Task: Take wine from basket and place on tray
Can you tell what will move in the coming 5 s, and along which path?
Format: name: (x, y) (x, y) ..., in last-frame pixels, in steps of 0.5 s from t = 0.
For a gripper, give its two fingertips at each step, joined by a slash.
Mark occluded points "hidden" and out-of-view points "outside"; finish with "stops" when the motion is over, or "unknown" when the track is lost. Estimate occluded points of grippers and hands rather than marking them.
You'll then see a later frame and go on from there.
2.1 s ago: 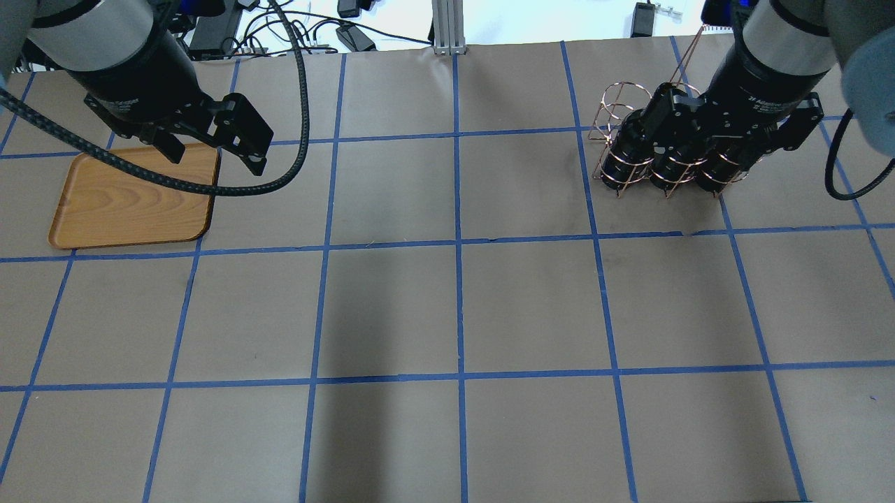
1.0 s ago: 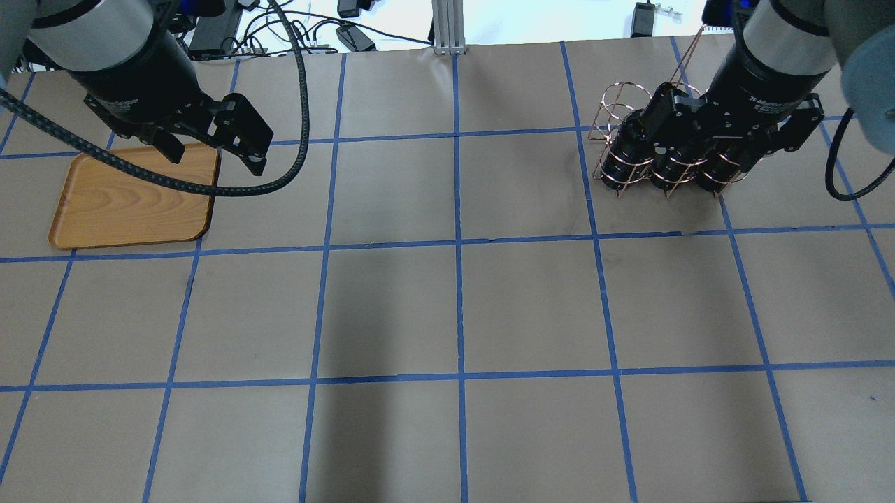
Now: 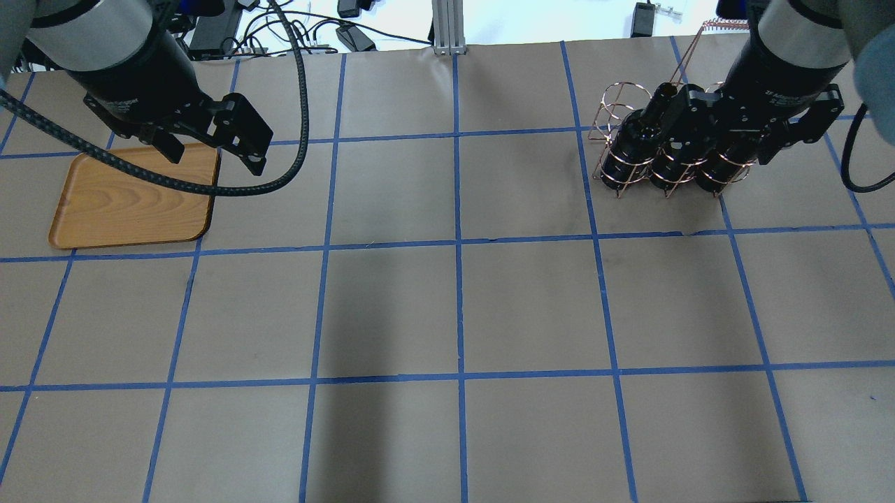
dark wine bottle: (688, 144) (688, 144) (688, 144) (688, 144) (688, 144) (688, 144) (688, 144) (691, 141) (693, 137) (702, 123) (701, 118)
robot's right gripper: (676, 158)/(754, 161) (700, 139)/(775, 140) (701, 117)/(767, 110) (701, 120)/(749, 114) (695, 114)/(738, 109) (690, 110)/(731, 106) (695, 111)/(724, 108) (701, 106)/(721, 104) (703, 105)/(723, 103) (716, 87)/(738, 85) (742, 68)/(766, 65)

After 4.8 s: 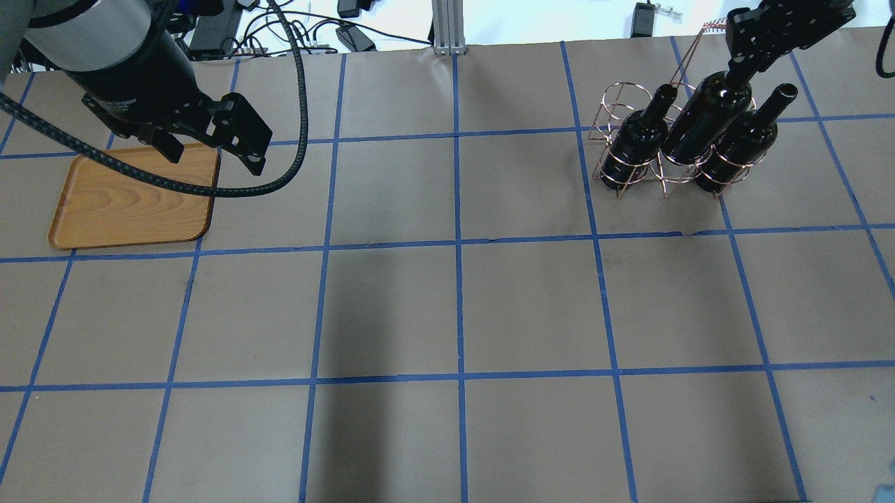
dark wine bottle: (708, 115) (690, 124) (673, 133) (584, 172) (469, 221) (403, 259) (390, 286) stops
robot's left gripper: (183, 156)/(258, 167) (182, 157)/(258, 167) (172, 155)/(249, 165) (135, 149)/(212, 155) (108, 148)/(185, 152) (101, 146)/(178, 150) (99, 147)/(177, 150) (99, 149)/(177, 152) (104, 150)/(181, 153) (171, 157)/(250, 153) (271, 165)/(347, 153)
robot's right gripper: (730, 72)/(752, 70) (756, 68)/(782, 66) (687, 85)/(713, 84) (552, 115)/(578, 116) (424, 177)/(450, 180) (371, 237)/(396, 240) (365, 267)/(389, 270) (351, 258)/(402, 263) (378, 190)/(451, 198) (486, 121)/(556, 119) (573, 84)/(647, 82)

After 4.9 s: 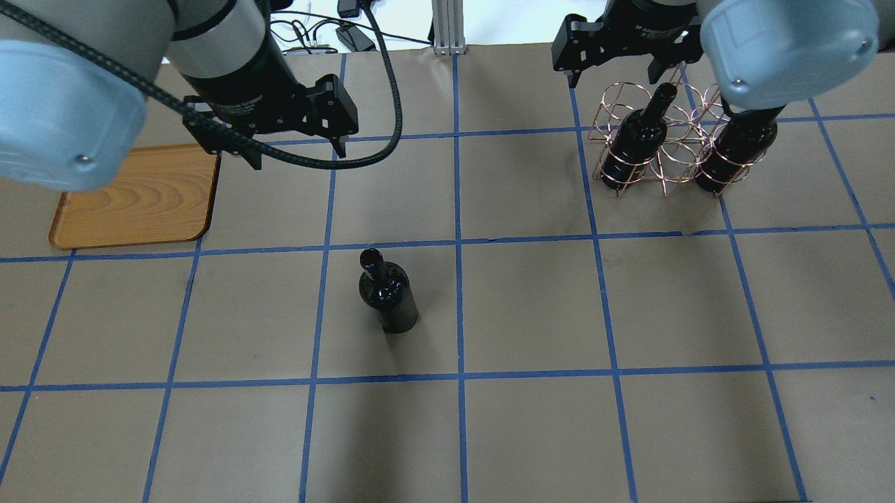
robot's left gripper: (263, 162)/(339, 151) (308, 182)/(383, 172) (327, 182)/(400, 173) (344, 188)/(413, 180) (354, 197)/(420, 190) (357, 207)/(422, 201) (352, 222)/(416, 220) (348, 246)/(411, 246) (341, 266)/(406, 265) stops
robot's right gripper: (571, 83)/(645, 81) (577, 135)/(649, 128) (584, 155)/(656, 144) stops

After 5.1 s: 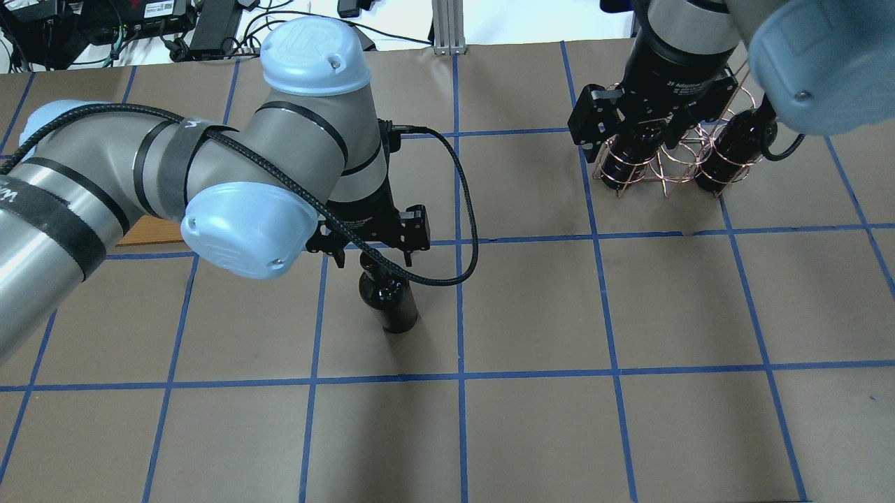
dark wine bottle: (387, 292) (387, 292) (387, 292) (388, 292) (387, 287) (371, 266) (316, 223) (223, 197) (123, 168) (97, 160) (81, 157)
robot's left gripper: (345, 262)/(407, 260) (347, 260)/(405, 259) (355, 262)/(398, 260) (365, 262)/(389, 261) (365, 257)/(387, 256) (342, 227)/(365, 225) (256, 175)/(279, 174) (146, 155)/(169, 155) (61, 120)/(83, 123) (19, 109)/(39, 113) (16, 119)/(35, 121)

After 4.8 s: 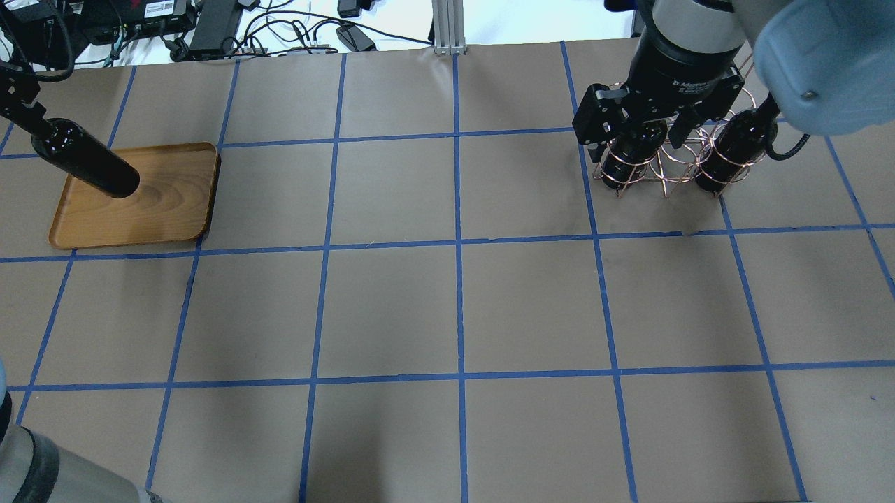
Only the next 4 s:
robot's left gripper: (18, 114)/(37, 118) (17, 124)/(35, 125) (18, 129)/(36, 130) (10, 130)/(41, 133) outside/(35, 124) (34, 99)/(79, 107) (144, 104)/(197, 112) (232, 132)/(292, 142) (235, 134)/(304, 145)

